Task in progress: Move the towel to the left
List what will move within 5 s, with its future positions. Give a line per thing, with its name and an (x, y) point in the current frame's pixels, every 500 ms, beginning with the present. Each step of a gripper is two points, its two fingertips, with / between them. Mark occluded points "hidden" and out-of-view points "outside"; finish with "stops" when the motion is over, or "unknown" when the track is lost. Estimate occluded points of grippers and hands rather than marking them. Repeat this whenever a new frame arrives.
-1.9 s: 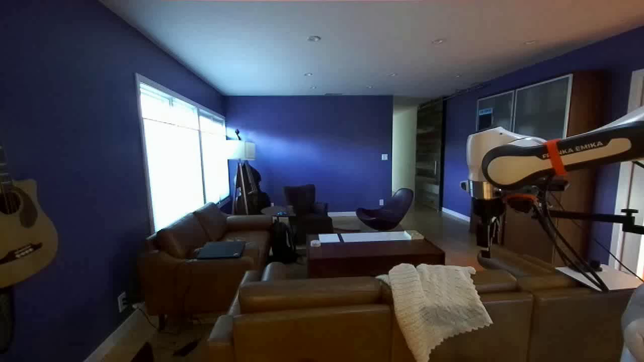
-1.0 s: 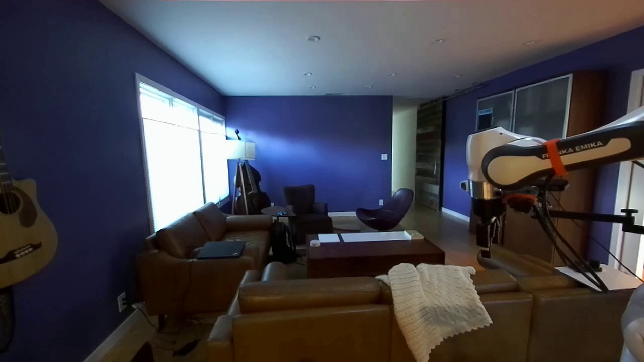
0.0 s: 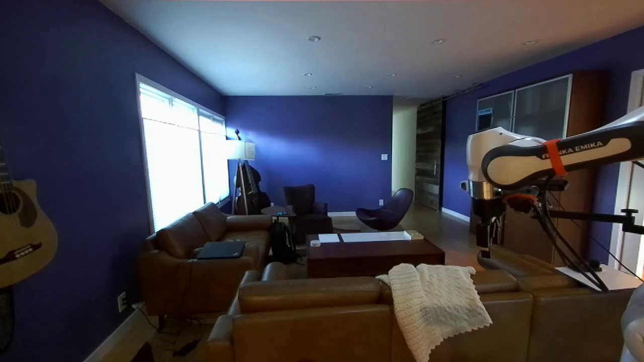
white knitted towel: (436, 305) (436, 305) (436, 305) (436, 305) (436, 305) (436, 305) (436, 305) (436, 305) (436, 305) (429, 303) (419, 300)
gripper: (494, 243)/(486, 256) (494, 242)/(486, 256) (469, 239)/(456, 250) (442, 243)/(425, 250) (429, 259)/(410, 265) (427, 268)/(408, 274) (427, 269)/(408, 274) (415, 276)/(396, 280) (404, 280)/(389, 283) (399, 281)/(394, 282) (391, 274)/(389, 274)

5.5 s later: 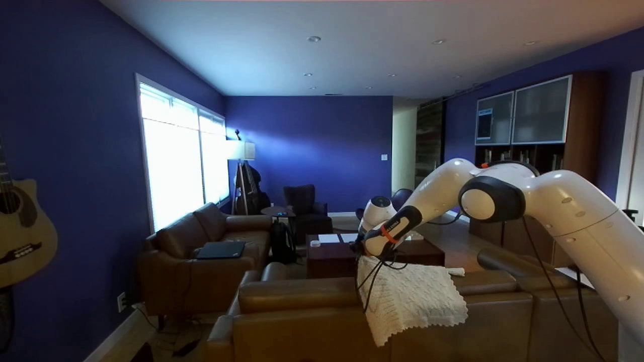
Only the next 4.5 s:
white knitted towel: (409, 297) (406, 304) (408, 309) (402, 311) (384, 314) (369, 316) stops
gripper: (360, 256)/(358, 256) (357, 276)/(355, 277) (362, 285)/(361, 285) (357, 285)/(356, 286) (329, 297)/(327, 298) (315, 302)/(314, 302) (310, 306)/(301, 311) (352, 257)/(335, 265) (380, 252)/(361, 262) (392, 248)/(371, 257)

